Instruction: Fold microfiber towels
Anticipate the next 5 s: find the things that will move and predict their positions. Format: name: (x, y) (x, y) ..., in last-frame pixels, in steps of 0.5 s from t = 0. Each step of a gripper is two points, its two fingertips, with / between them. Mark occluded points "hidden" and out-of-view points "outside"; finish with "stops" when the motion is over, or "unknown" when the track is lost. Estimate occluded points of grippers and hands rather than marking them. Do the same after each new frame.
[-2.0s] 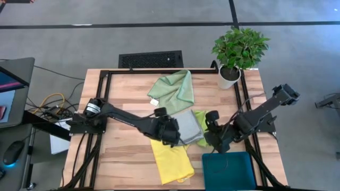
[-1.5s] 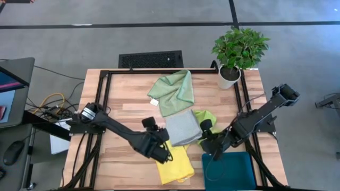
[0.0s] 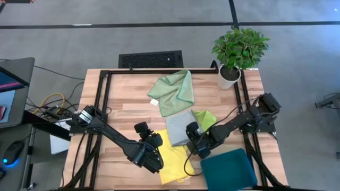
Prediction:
grey microfiber towel: (183, 128) (183, 128) (183, 128) (183, 128) (183, 127) (182, 127) (182, 126) (186, 133) (195, 142) (204, 151) (211, 157)
robot's right gripper: (192, 143)/(188, 136) (191, 141)/(188, 135) (193, 142)/(189, 135) (194, 140)/(191, 134) (192, 136)/(191, 135) (190, 135)/(190, 135) (190, 131)/(189, 130) (197, 134)/(196, 134) (209, 144)/(209, 144) (219, 152)/(219, 151) (226, 158)/(226, 157)

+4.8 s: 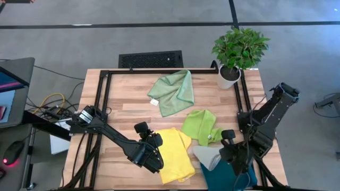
grey microfiber towel: (209, 157) (215, 158) (219, 160) (220, 162) (222, 165) (224, 168) (225, 171) (227, 175) (227, 175) (227, 172) (225, 168)
robot's right gripper: (223, 155)/(223, 155) (231, 163)/(231, 162) (231, 172)/(231, 171) (233, 175)/(233, 175) (234, 180)/(234, 180) (238, 184)/(238, 184) (234, 183)/(234, 181) (234, 184)/(233, 178) (225, 173)/(223, 165) (222, 163)/(220, 155) (219, 159)/(218, 151)

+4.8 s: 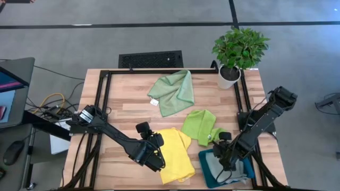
yellow microfiber towel: (173, 155) (173, 155) (173, 155) (173, 155) (169, 153) (165, 149) (161, 145) stops
robot's left gripper: (154, 132)/(156, 137) (155, 126)/(157, 131) (153, 128)/(156, 132) (151, 131)/(154, 135) (152, 133)/(154, 137) (148, 132)/(148, 132) (147, 123)/(147, 123) stops
robot's right gripper: (220, 158)/(219, 150) (218, 162)/(216, 154) (214, 159)/(211, 152) (212, 158)/(210, 150) (210, 155)/(208, 147) (200, 147)/(197, 139) (184, 131)/(183, 124) (175, 132)/(174, 125) (175, 129)/(175, 122) (177, 135)/(176, 129) (179, 133)/(179, 131)

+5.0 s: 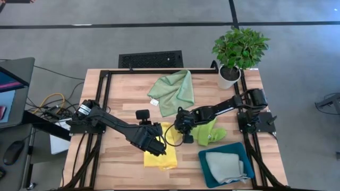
yellow microfiber towel: (161, 145) (162, 144) (168, 134) (174, 122) (173, 119) (168, 102) (168, 111) (169, 121) (169, 130) stops
robot's left gripper: (149, 124)/(149, 124) (148, 126)/(148, 126) (148, 126)/(148, 126) (151, 119)/(151, 119) (140, 108)/(140, 108) (135, 93)/(135, 93) (136, 106)/(136, 106) (140, 135)/(140, 135) (141, 150)/(141, 150) (142, 139)/(142, 139) (143, 130)/(143, 130)
robot's right gripper: (179, 133)/(179, 131) (179, 133)/(179, 132) (182, 125)/(182, 124) (193, 107)/(193, 107) (197, 103)/(197, 103) (191, 90)/(191, 90) (193, 102)/(193, 102) (194, 127)/(194, 127) (196, 142)/(196, 141) (192, 130)/(192, 129) (191, 119)/(191, 119)

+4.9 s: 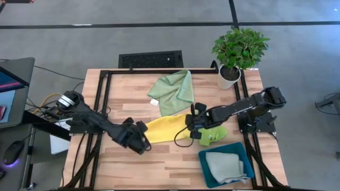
yellow microfiber towel: (169, 128) (169, 127) (169, 127) (169, 127) (169, 127) (168, 127) (171, 127) (175, 126) (178, 125) stops
robot's left gripper: (143, 131)/(143, 131) (144, 126)/(144, 126) (143, 122)/(146, 126) (146, 131)/(148, 137) (148, 133)/(149, 139) (147, 135)/(147, 137) (154, 132)/(154, 132) (172, 124)/(172, 125) (180, 121)/(180, 121) (183, 124)/(183, 124) (186, 123)/(185, 125)
robot's right gripper: (191, 120)/(191, 120) (191, 115)/(191, 114) (189, 115)/(191, 110) (184, 124)/(185, 117) (183, 130)/(183, 123) (184, 130)/(184, 123) (186, 129)/(187, 123) (193, 130)/(193, 125) (198, 131)/(198, 126) stops

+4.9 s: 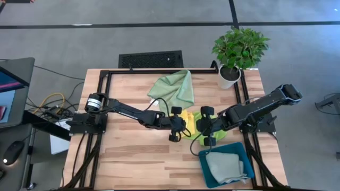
yellow microfiber towel: (180, 124) (180, 124) (180, 124) (180, 124) (180, 124) (180, 124) (180, 124) (180, 124) (182, 126) (191, 133) (213, 146)
robot's left gripper: (185, 123)/(185, 125) (184, 121)/(184, 126) (177, 122)/(176, 128) (166, 122)/(166, 128) (156, 125)/(157, 131) stops
robot's right gripper: (198, 131)/(198, 126) (198, 131)/(198, 126) (197, 131)/(196, 126) (195, 134)/(194, 129) (189, 137)/(185, 129) (190, 134)/(186, 127) (190, 133)/(187, 128) (188, 130)/(188, 130) (187, 128)/(187, 128) (197, 135)/(197, 134) (220, 152)/(220, 151)

